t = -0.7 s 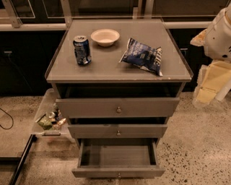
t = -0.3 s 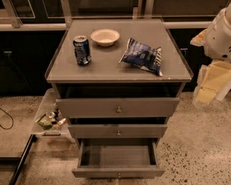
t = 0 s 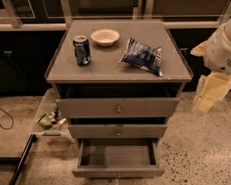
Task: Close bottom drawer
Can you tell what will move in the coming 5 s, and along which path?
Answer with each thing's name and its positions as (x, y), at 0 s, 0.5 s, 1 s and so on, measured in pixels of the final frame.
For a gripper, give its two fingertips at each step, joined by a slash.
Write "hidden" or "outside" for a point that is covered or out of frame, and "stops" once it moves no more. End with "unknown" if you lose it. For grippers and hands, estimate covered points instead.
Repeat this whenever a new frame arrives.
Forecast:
robot gripper with yellow fingers: (191, 53)/(198, 113) (183, 78)/(189, 133) (175, 95)/(182, 145) (170, 106)/(177, 153) (169, 109)/(174, 155) (166, 125)/(167, 168) (162, 135)/(163, 175) (158, 141)/(159, 180) (154, 147)/(155, 184) (150, 162)/(148, 183) (146, 169)/(145, 181)

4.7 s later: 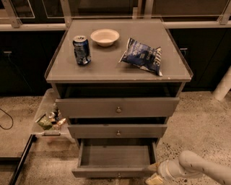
grey wooden drawer with knob: (118, 158) (118, 158) (118, 158) (118, 158) (118, 158) (118, 157) (118, 152) (118, 147) (118, 146) (118, 144) (118, 144)
robot gripper with yellow fingers: (148, 167)/(146, 182) (145, 170)/(144, 181) (142, 174)/(142, 179) (141, 176)/(141, 178) (140, 176)/(141, 178) (141, 174)/(140, 183) (141, 166)/(141, 184) (139, 160)/(138, 173) (137, 160)/(137, 162) (137, 159)/(138, 161) (137, 157)/(138, 162)

